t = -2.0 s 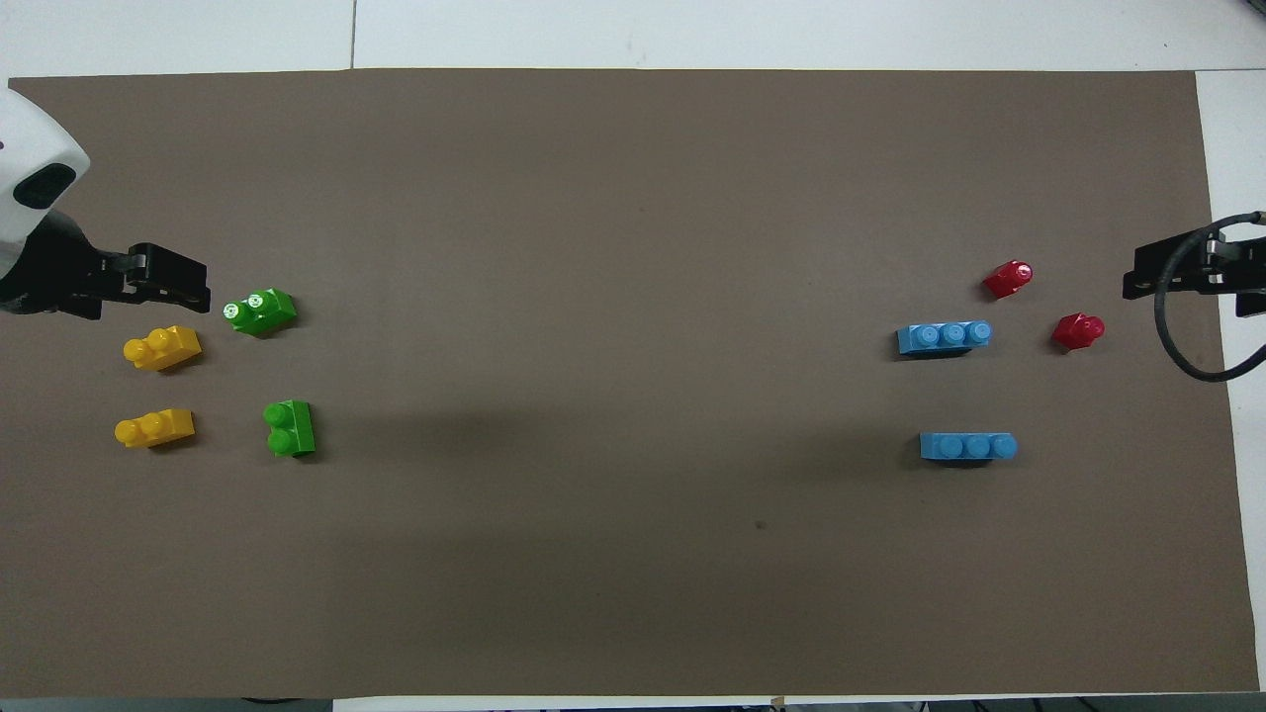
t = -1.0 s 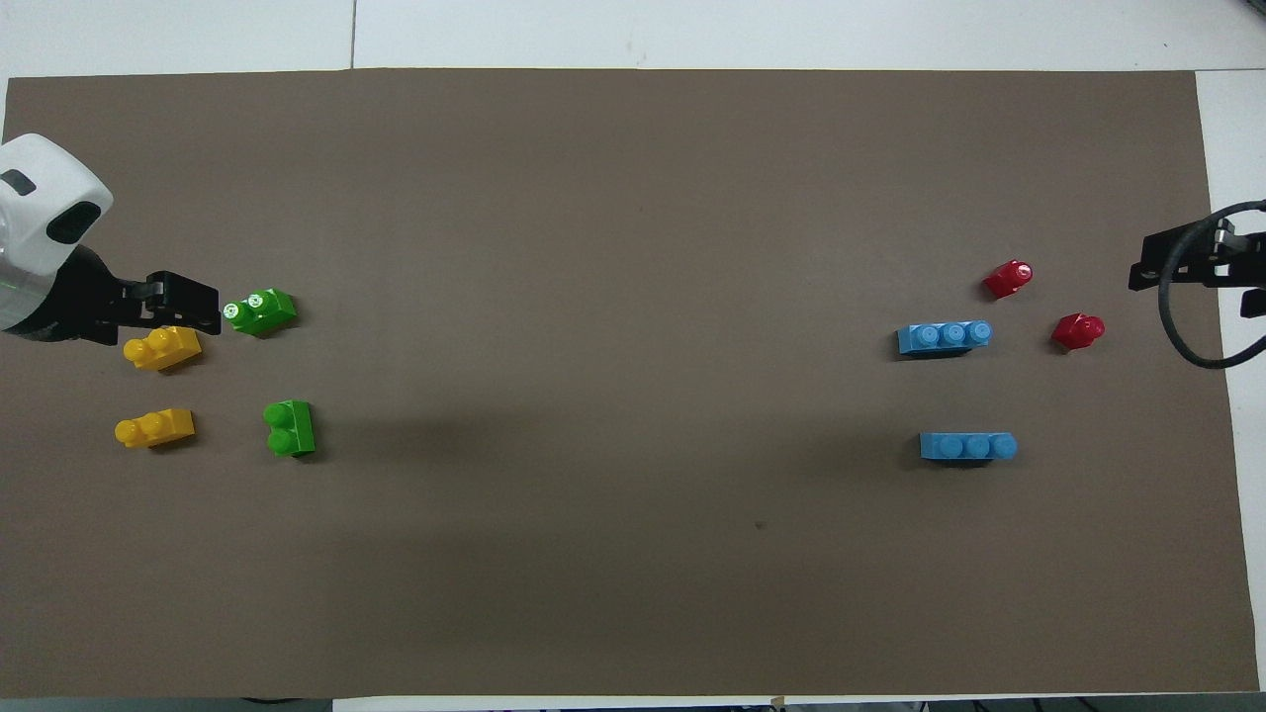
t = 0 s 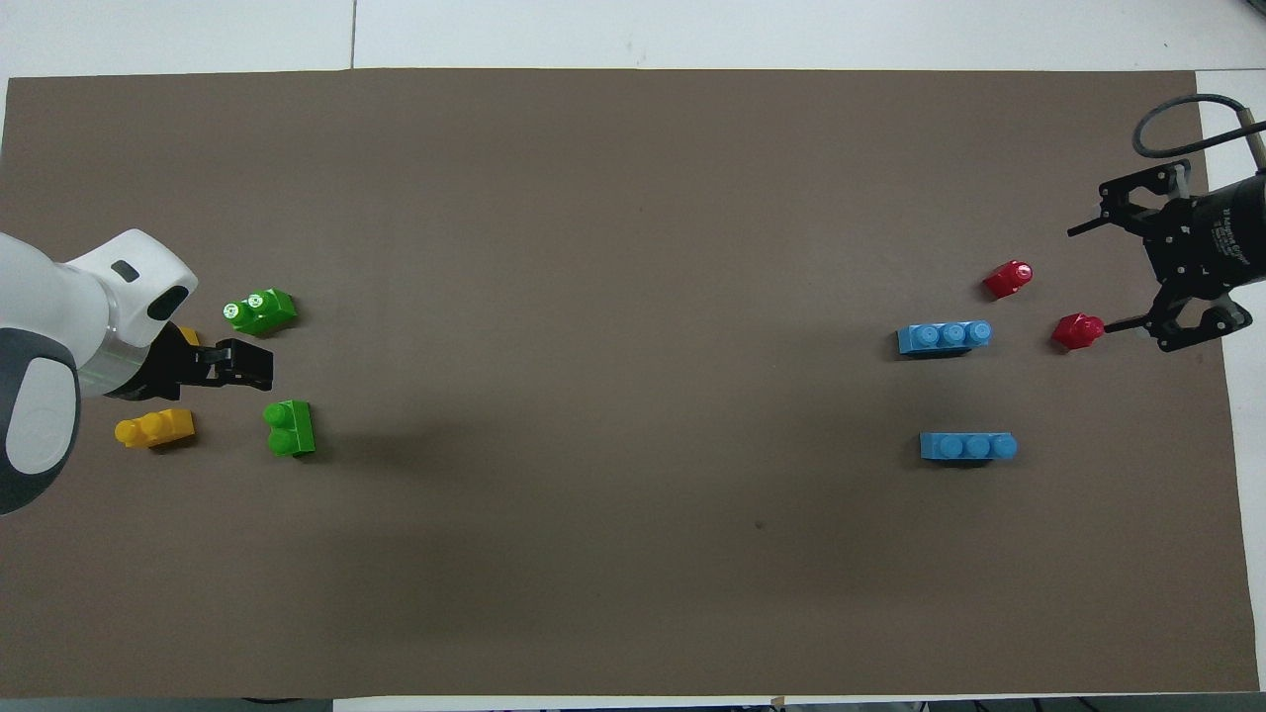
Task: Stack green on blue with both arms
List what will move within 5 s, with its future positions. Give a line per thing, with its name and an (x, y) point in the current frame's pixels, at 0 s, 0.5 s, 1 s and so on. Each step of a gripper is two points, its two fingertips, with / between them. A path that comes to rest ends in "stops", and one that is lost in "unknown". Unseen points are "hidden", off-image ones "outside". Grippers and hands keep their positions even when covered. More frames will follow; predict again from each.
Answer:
green toy brick: (289, 427) (289, 427) (289, 427) (289, 427) (289, 427) (285, 426) (269, 411) (285, 400) (357, 375) (413, 361) (435, 339)
long blue toy brick: (944, 338) (944, 338) (944, 338) (944, 338) (944, 338) (944, 338) (944, 338) (943, 335) (933, 318) (883, 304) (700, 324)
robot's left gripper: (263, 379)/(177, 389) (286, 396)/(206, 405) (296, 405)/(220, 415) (310, 410)/(237, 419) (316, 417)/(251, 425) (299, 422)/(273, 425) (284, 404)/(257, 409) (299, 382)/(273, 395) (372, 350)/(350, 373) (412, 344)/(397, 371) (436, 325)/(426, 355)
robot's right gripper: (1108, 321)/(1075, 234) (1065, 341)/(1044, 261) (1039, 351)/(1023, 275) (1008, 350)/(997, 276) (994, 357)/(980, 286) (983, 364)/(968, 296) (972, 360)/(959, 292) (961, 346)/(955, 298) (957, 332)/(955, 307) (901, 302)/(899, 276) (707, 332)/(705, 305)

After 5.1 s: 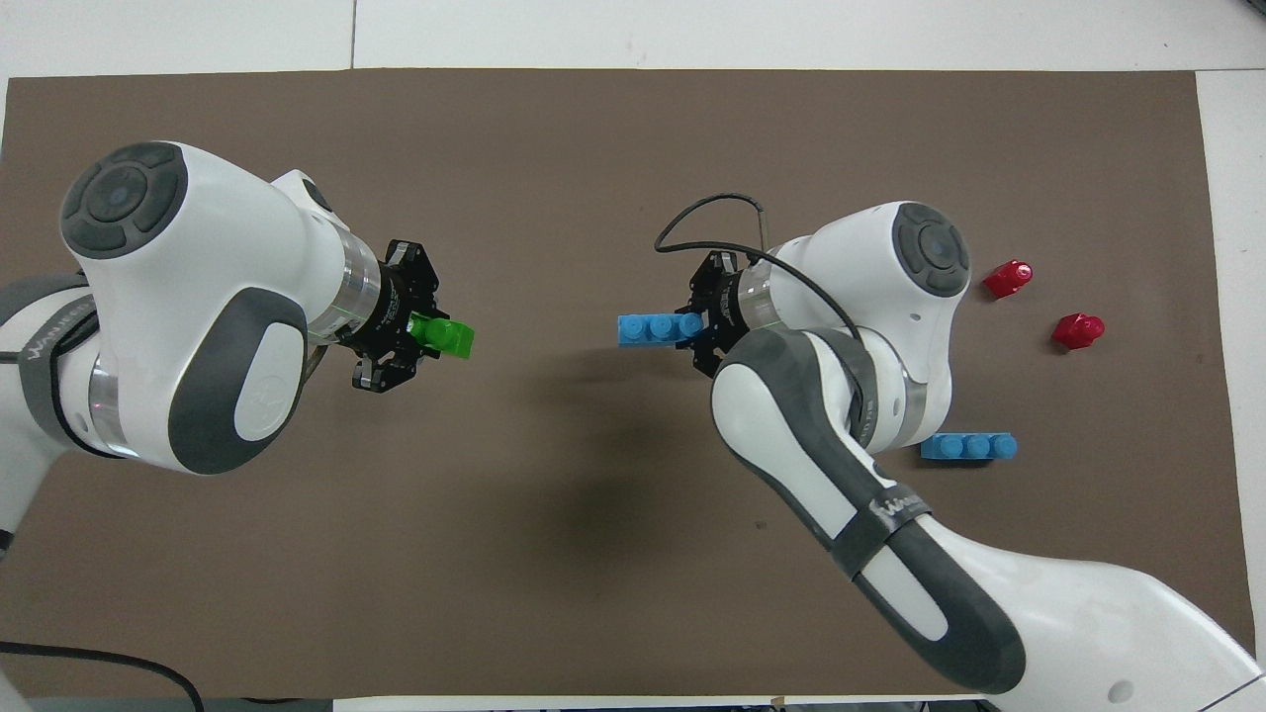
green toy brick: (439, 334) (455, 321) (487, 324) (540, 334) (565, 341) (590, 355) (607, 368) stops
long blue toy brick: (661, 328) (639, 350) (643, 352) (625, 366) stops
robot's left gripper: (437, 315)/(430, 346) (448, 304)/(445, 334) (483, 307)/(480, 337) (537, 317)/(533, 346) (562, 323)/(563, 352) (588, 339)/(591, 366) (608, 358)/(609, 385) (608, 358)/(609, 385) (610, 360)/(611, 386) (607, 355)/(607, 388) (564, 309)/(567, 385)
robot's right gripper: (679, 344)/(677, 317) (660, 363)/(662, 337) (665, 363)/(666, 338) (647, 377)/(647, 351) stops

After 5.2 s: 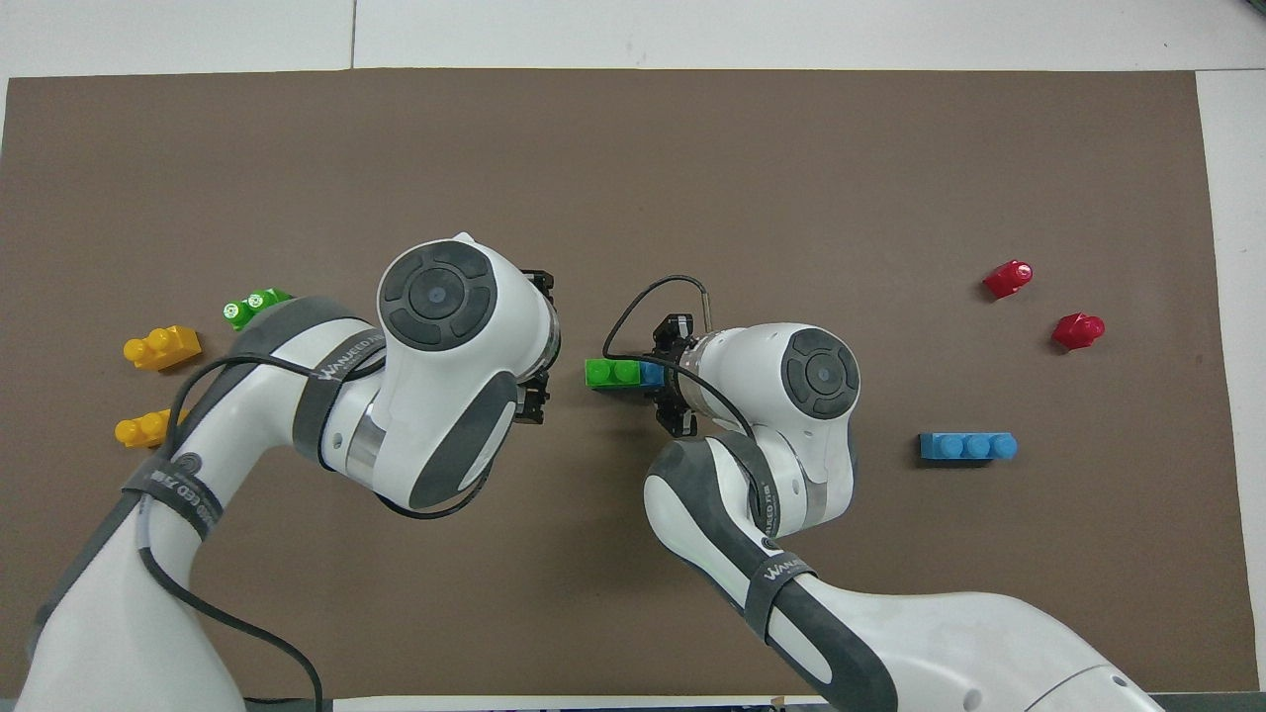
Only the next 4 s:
robot's left gripper: (537, 310)/(531, 389) (378, 291)/(345, 373) (234, 319)/(156, 380) (152, 366)/(53, 373) (143, 349)/(41, 351) (179, 336)/(77, 332) (215, 324)/(113, 319) (218, 315)/(116, 312) (216, 313)/(114, 311)
robot's right gripper: (651, 392)/(650, 356) (660, 394)/(662, 327) (727, 362)/(728, 288) (885, 307)/(855, 231) (1038, 296)/(969, 241) (1139, 304)/(1046, 280) (1190, 321)/(1088, 305) (1202, 326)/(1098, 311) (1202, 327)/(1098, 311)

